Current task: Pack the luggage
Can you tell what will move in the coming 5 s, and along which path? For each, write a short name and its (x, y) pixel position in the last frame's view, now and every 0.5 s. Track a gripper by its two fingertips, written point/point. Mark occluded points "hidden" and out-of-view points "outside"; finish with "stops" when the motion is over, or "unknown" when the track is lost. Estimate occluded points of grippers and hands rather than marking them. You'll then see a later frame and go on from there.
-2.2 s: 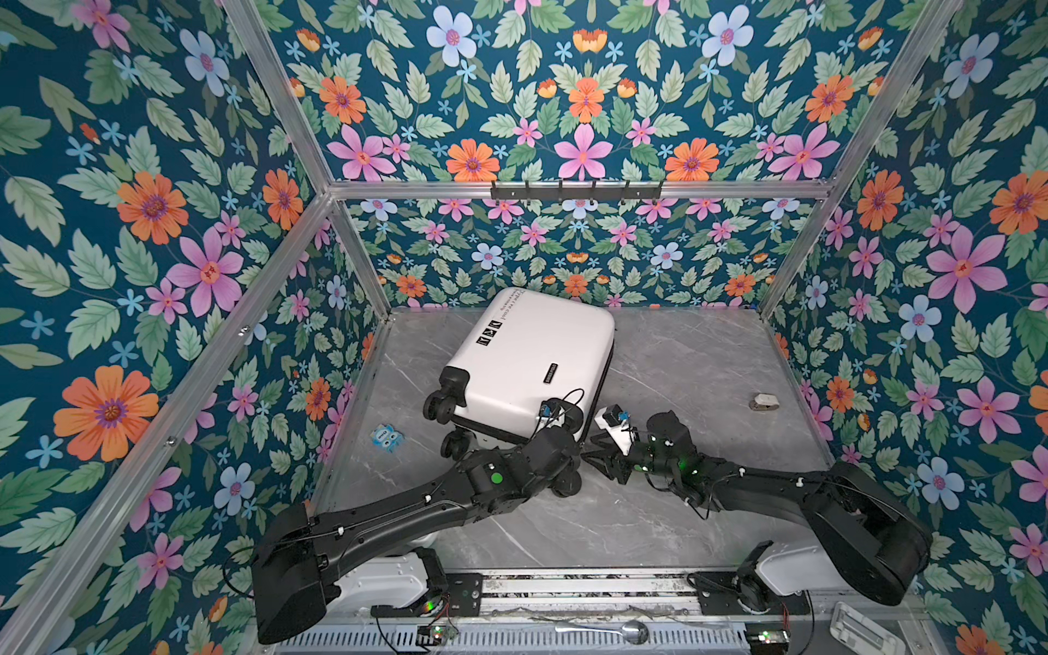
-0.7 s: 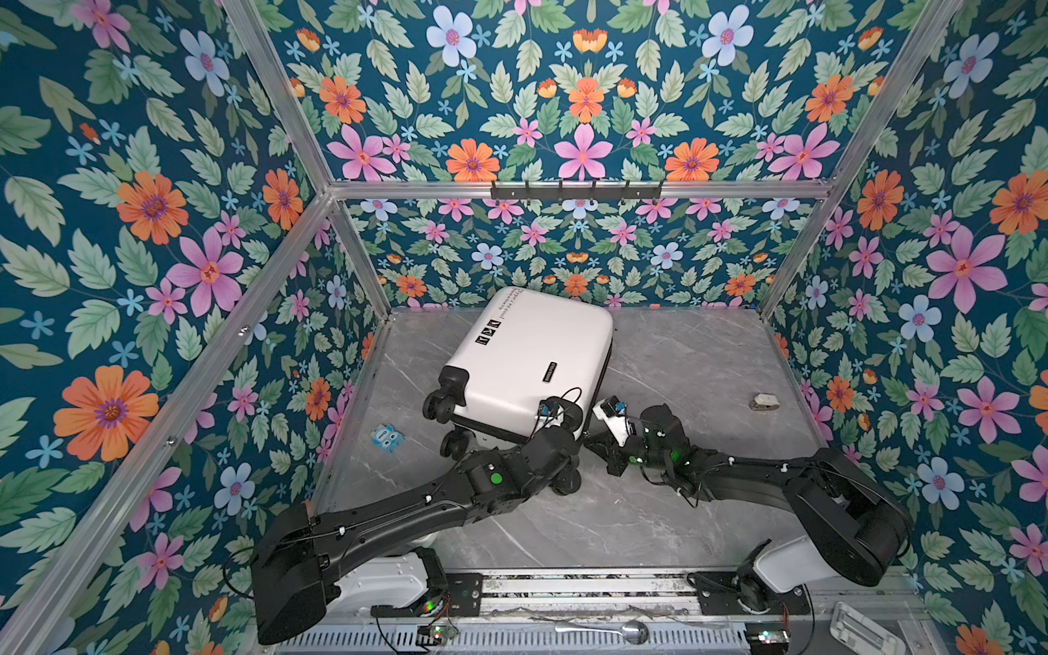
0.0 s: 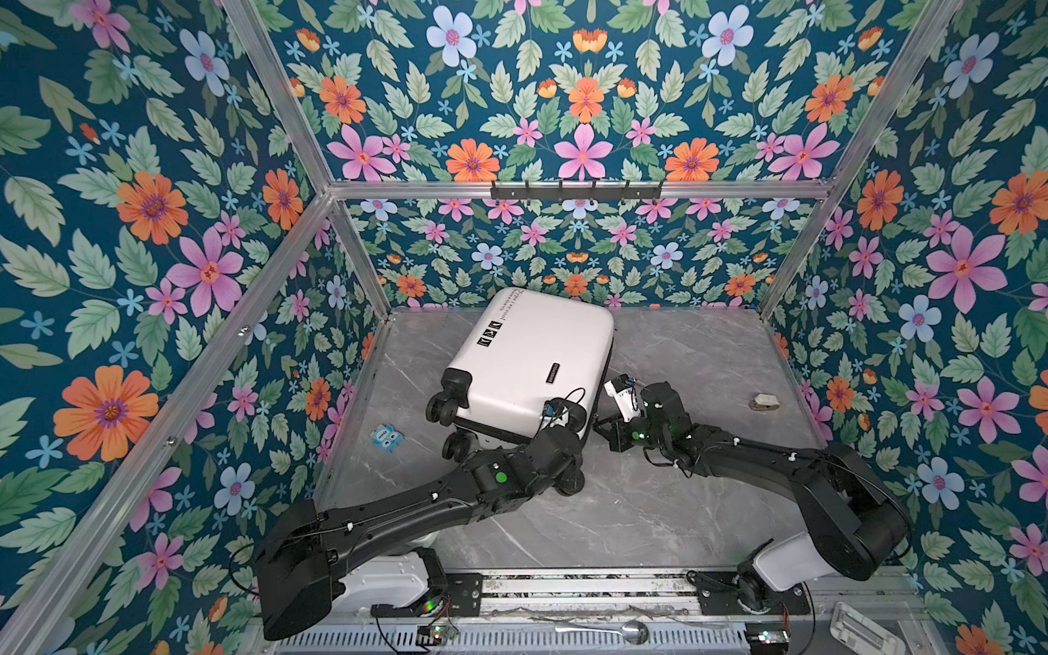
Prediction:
white wheeled suitcase: (527, 377) (529, 378) (539, 378) (550, 379) (560, 380) (570, 381) (578, 384) stops
robot's left gripper: (564, 456)/(580, 458) (567, 459)/(583, 462) (580, 461)/(596, 464) (594, 462)/(610, 466) (595, 466)/(612, 471) (603, 470)/(619, 476) (611, 475)/(627, 482) (607, 475)/(623, 482) (603, 475)/(619, 483) (592, 479)/(608, 487) (579, 483)/(595, 492)
robot's right gripper: (595, 426)/(595, 426) (598, 426)/(598, 426) (615, 419)/(615, 419) (627, 419)/(627, 419) (635, 411)/(635, 411) (648, 402)/(648, 402) (663, 398)/(663, 398) (669, 391)/(669, 391) (674, 384)/(674, 385) (682, 380)/(682, 380) (682, 367)/(682, 367)

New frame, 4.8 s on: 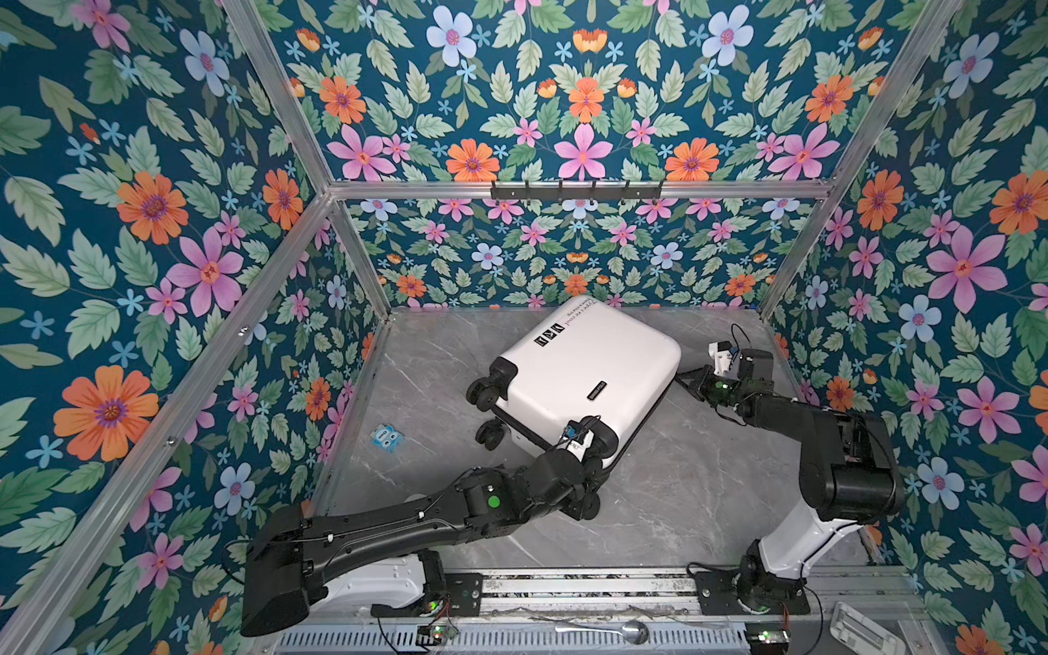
robot's left gripper: (586, 479)/(602, 487) (575, 487)/(590, 495) (556, 460)/(587, 473) (495, 442)/(524, 439) (490, 447)/(512, 439) (484, 443)/(506, 434) (477, 439)/(499, 429) (478, 437)/(500, 427) (469, 431)/(493, 420) (483, 395)/(507, 388) (496, 352)/(518, 347)
robot's right gripper: (679, 376)/(679, 376) (685, 366)/(685, 366) (694, 373)/(705, 383) (688, 366)/(703, 378) (676, 362)/(689, 377) (669, 360)/(679, 375) (662, 322)/(672, 345) (646, 340)/(656, 360) (644, 366)/(656, 380) (654, 398)/(669, 411) (663, 419)/(681, 434)

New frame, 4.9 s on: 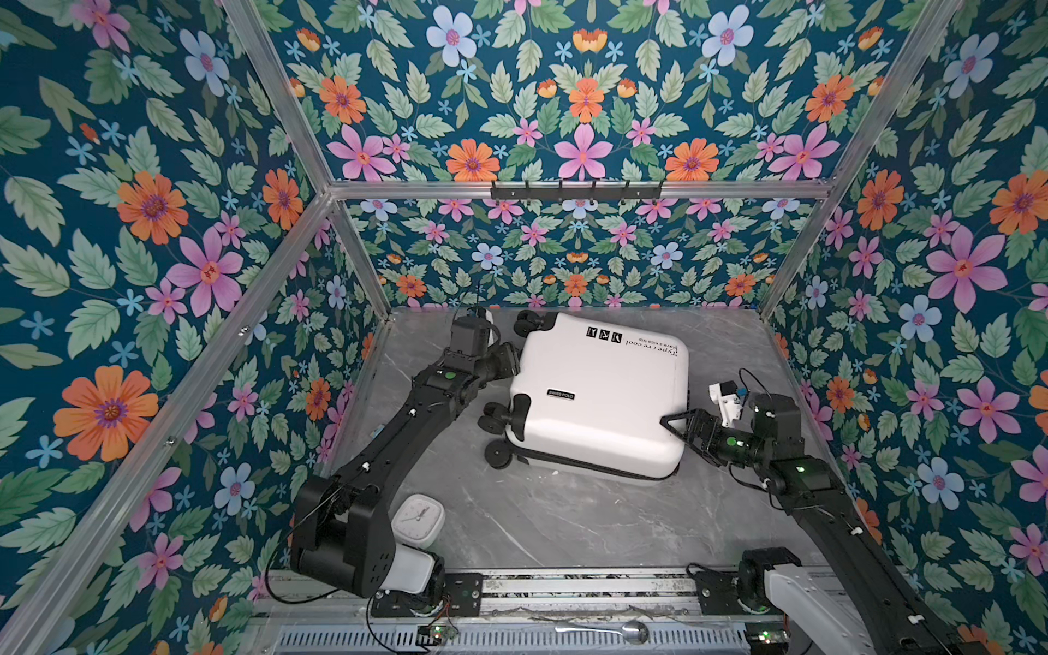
white wheeled suitcase: (593, 398) (593, 398) (593, 397) (589, 393) (591, 388) (601, 385) (609, 382) (609, 382) (609, 382) (607, 363) (606, 350)
robot's left gripper: (497, 359)/(520, 354) (472, 384)/(493, 380) (515, 454)/(534, 451) (513, 442)/(533, 437) (509, 416)/(529, 411) (518, 389)/(539, 385) (518, 390)/(538, 388) (516, 431)/(535, 430) (535, 462)/(555, 467) (547, 441)/(568, 446) (533, 408)/(554, 409)
robot's right gripper: (662, 420)/(678, 434) (672, 370)/(694, 390) (663, 315)/(678, 331) (651, 338)/(664, 346) (648, 368)/(664, 371) (653, 388)/(673, 394) (658, 390)/(683, 402) (671, 396)/(700, 411) (674, 447)/(696, 456) (665, 432)/(688, 445) (664, 405)/(696, 425)

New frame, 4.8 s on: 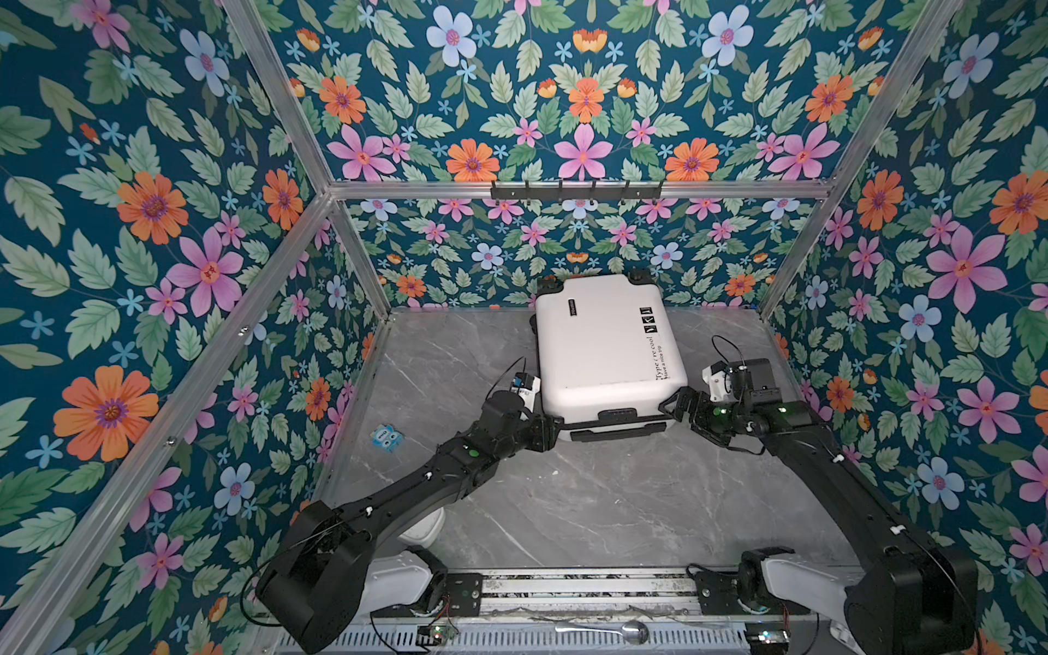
robot's left gripper: (543, 418)/(564, 421) (525, 419)/(544, 421) (522, 442)/(536, 446) (547, 426)/(559, 431) (549, 425)/(558, 428) (555, 420)/(561, 422) (561, 418)/(561, 418) (558, 424)/(558, 424) (563, 427)/(563, 427) stops
robot's right gripper: (660, 408)/(690, 426) (668, 425)/(699, 446) (656, 430)/(666, 444) (660, 418)/(671, 433) (662, 420)/(674, 434) (662, 423)/(674, 437) (663, 425)/(675, 440) (686, 401)/(704, 429) (685, 370)/(701, 396) (678, 361)/(691, 382) (674, 359)/(685, 380)

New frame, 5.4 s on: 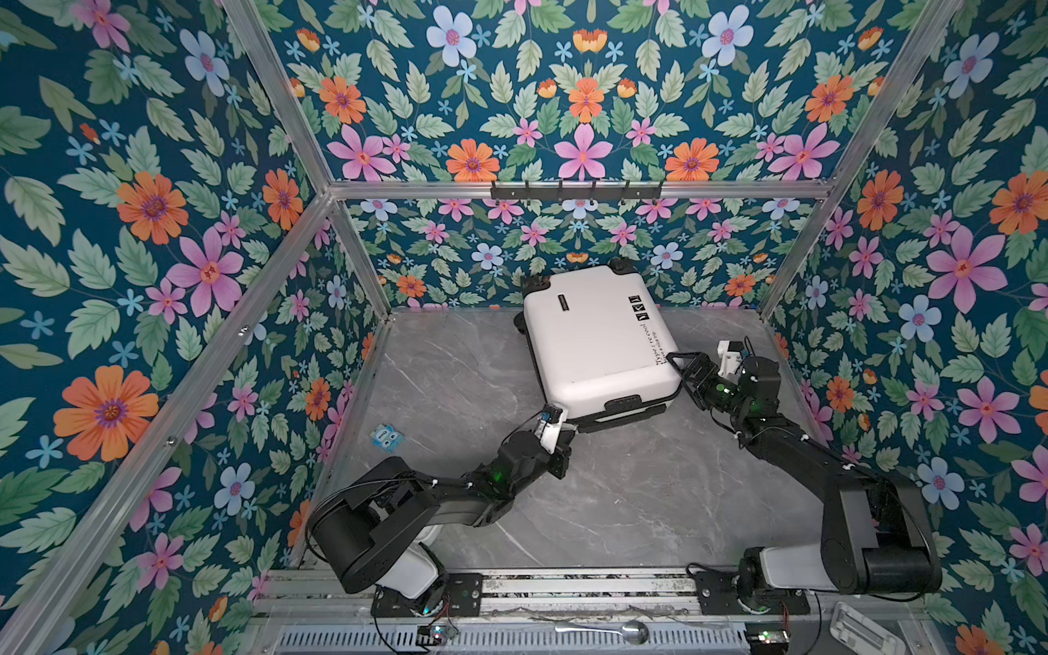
white wheeled suitcase: (598, 346) (593, 347) (584, 350) (577, 355) (569, 358) (565, 359) (563, 361) (563, 365) (563, 365) (564, 365) (578, 366)
robot's left gripper: (576, 434)/(576, 434) (587, 433)/(587, 433) (606, 438)/(606, 438) (614, 438)/(614, 439) (624, 434)/(625, 434) (632, 427)/(632, 427) (632, 426)/(633, 427) (608, 427)/(631, 445) (482, 389)/(515, 382) (490, 373)/(511, 359) (508, 345)/(526, 334)
robot's right gripper: (667, 357)/(679, 378) (667, 357)/(678, 378) (660, 363)/(671, 382) (655, 366)/(667, 385) (648, 366)/(659, 385) (641, 366)/(653, 385) (641, 365)/(654, 385) (645, 381)/(663, 399) (646, 360)/(670, 375) (634, 353)/(656, 367) (635, 371)/(655, 386)

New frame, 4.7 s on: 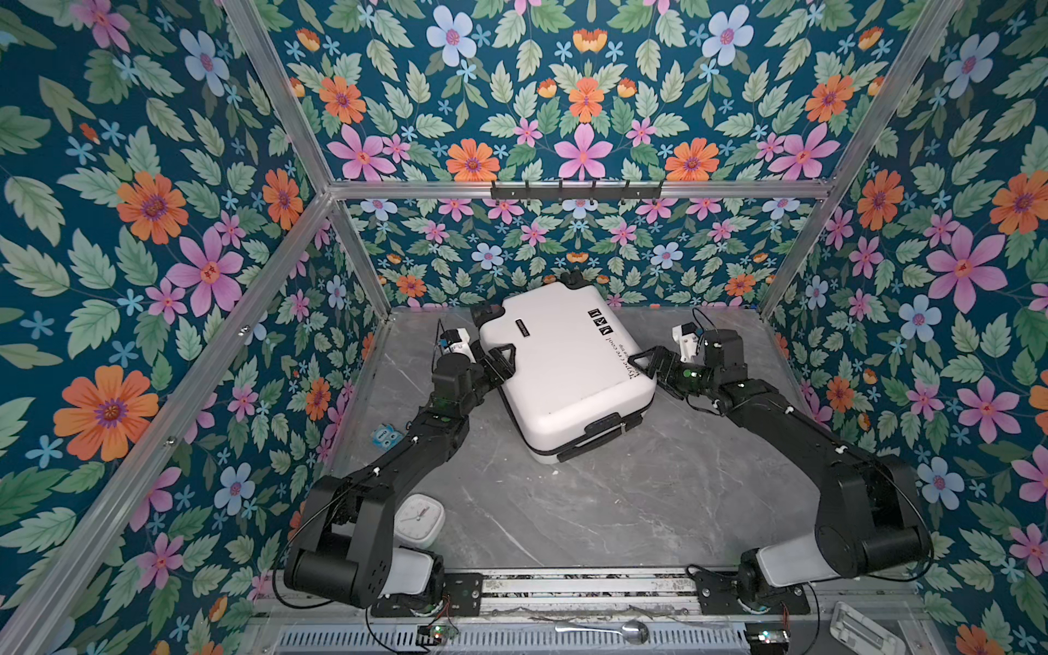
robot's left gripper: (496, 361)/(516, 348) (515, 341)/(532, 332) (492, 366)/(512, 360) (482, 414)/(495, 407) (541, 469)/(552, 463) (578, 462)/(582, 453) (582, 465)/(587, 454) (578, 457)/(581, 445) stops
robot's right gripper: (630, 360)/(650, 375) (639, 375)/(660, 390) (677, 381)/(707, 394) (693, 401)/(726, 412) (637, 449)/(663, 446) (648, 447)/(671, 446) (648, 450)/(672, 449) (642, 451)/(665, 450) (643, 455)/(662, 454) (628, 455)/(645, 453) (618, 448)/(628, 447)

